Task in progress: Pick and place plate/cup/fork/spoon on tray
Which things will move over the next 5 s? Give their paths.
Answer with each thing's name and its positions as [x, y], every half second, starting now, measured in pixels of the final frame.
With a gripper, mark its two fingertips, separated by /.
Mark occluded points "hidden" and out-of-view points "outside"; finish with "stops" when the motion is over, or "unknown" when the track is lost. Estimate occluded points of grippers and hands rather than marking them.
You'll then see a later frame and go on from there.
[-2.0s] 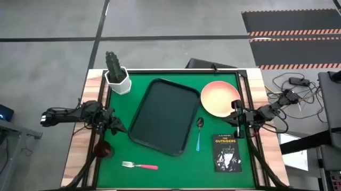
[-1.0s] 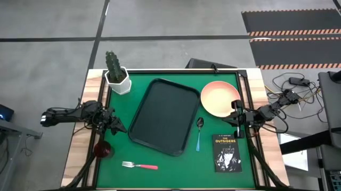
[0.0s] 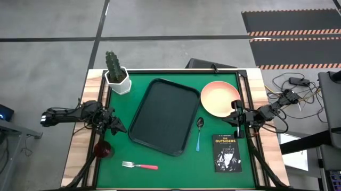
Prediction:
left gripper: [127, 133]/[127, 131] [127, 132]/[127, 131] [124, 132]/[125, 131] [109, 134]/[111, 133] [102, 137]/[104, 137] [103, 129]/[105, 128] [122, 123]/[123, 122] [145, 119]/[146, 117] [146, 118]/[146, 116] [146, 117]/[147, 115] [152, 115]/[153, 113]
right gripper: [222, 119]/[222, 118] [222, 119]/[222, 117] [226, 113]/[226, 112] [234, 102]/[235, 101] [237, 99]/[238, 97] [239, 97]/[241, 96] stops

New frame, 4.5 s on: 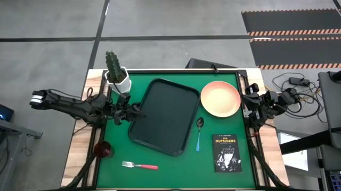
left gripper: [146, 117]/[147, 115] [152, 115]/[153, 113] [158, 113]/[159, 111] [157, 117]/[158, 113] [151, 125]/[154, 119] [145, 133]/[149, 125] [131, 140]/[138, 132] [116, 148]/[126, 140] [100, 156]/[115, 148] [100, 156]/[113, 148] [113, 154]/[124, 146]

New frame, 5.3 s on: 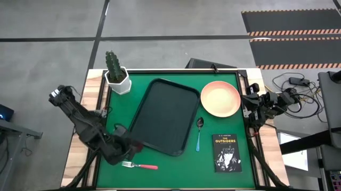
dark red cup: [134, 145] hidden hidden hidden hidden [142, 129] stops
left gripper: [133, 153]/[142, 142] [137, 144]/[143, 133] [140, 135]/[145, 123] [140, 134]/[145, 122] [140, 135]/[145, 123] [139, 136]/[145, 123] [140, 138]/[147, 123] [140, 139]/[149, 122] [143, 140]/[151, 121] [150, 138]/[153, 119] [149, 139]/[152, 119]
right gripper: [240, 97]/[241, 95] [239, 98]/[240, 96] [237, 98]/[238, 97] [237, 99]/[238, 97] [237, 99]/[238, 97] [235, 100]/[236, 98] [229, 103]/[229, 101] [222, 106]/[223, 105] [216, 108]/[217, 106] [211, 108]/[212, 106] [210, 109]/[211, 105]

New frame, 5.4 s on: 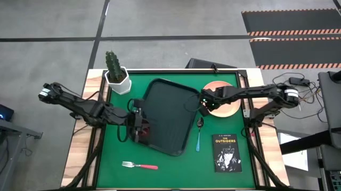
peach plate: [221, 99] [221, 99] [221, 100] [221, 100] [223, 98] [222, 92] [205, 86] [182, 90] [172, 96] [170, 101] [169, 102]
right gripper: [209, 110]/[210, 104] [210, 112]/[212, 105] [210, 113]/[212, 106] [209, 113]/[212, 108] [211, 110]/[213, 107] [212, 104]/[213, 102] [201, 101]/[202, 98] [186, 106]/[186, 104] [179, 112]/[179, 109] [177, 116]/[177, 113] [176, 118]/[176, 114]

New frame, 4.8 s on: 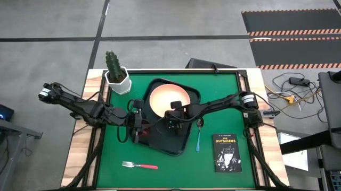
blue-handled spoon: [199, 134] [199, 134] [199, 134] [199, 134] [199, 134] [199, 134] [199, 134] [200, 133] [202, 133] [203, 130] [195, 124]
right gripper: [176, 117]/[176, 115] [176, 120]/[176, 114] [179, 126]/[180, 119] [186, 138]/[188, 132] [193, 138]/[201, 135] [196, 137]/[204, 134] [197, 136]/[205, 134] [197, 136]/[204, 134] [200, 135]/[204, 134] [202, 132]/[205, 130] [195, 126]/[197, 124]

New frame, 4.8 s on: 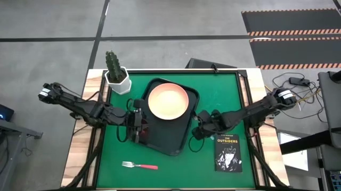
blue-handled spoon: [202, 126] [183, 121] [172, 120] [167, 124] [165, 126] stops
left gripper: [148, 138]/[150, 120] [147, 125]/[148, 118] [144, 119]/[145, 115] stops
right gripper: [202, 128]/[205, 126] [183, 123]/[185, 121] [173, 122]/[174, 120] [168, 125]/[169, 123] [166, 127]/[166, 125] [166, 128]/[166, 126] [166, 130]/[167, 125] [167, 129]/[168, 122] [169, 123]/[170, 116] [175, 115]/[175, 110] [176, 119]/[175, 114]

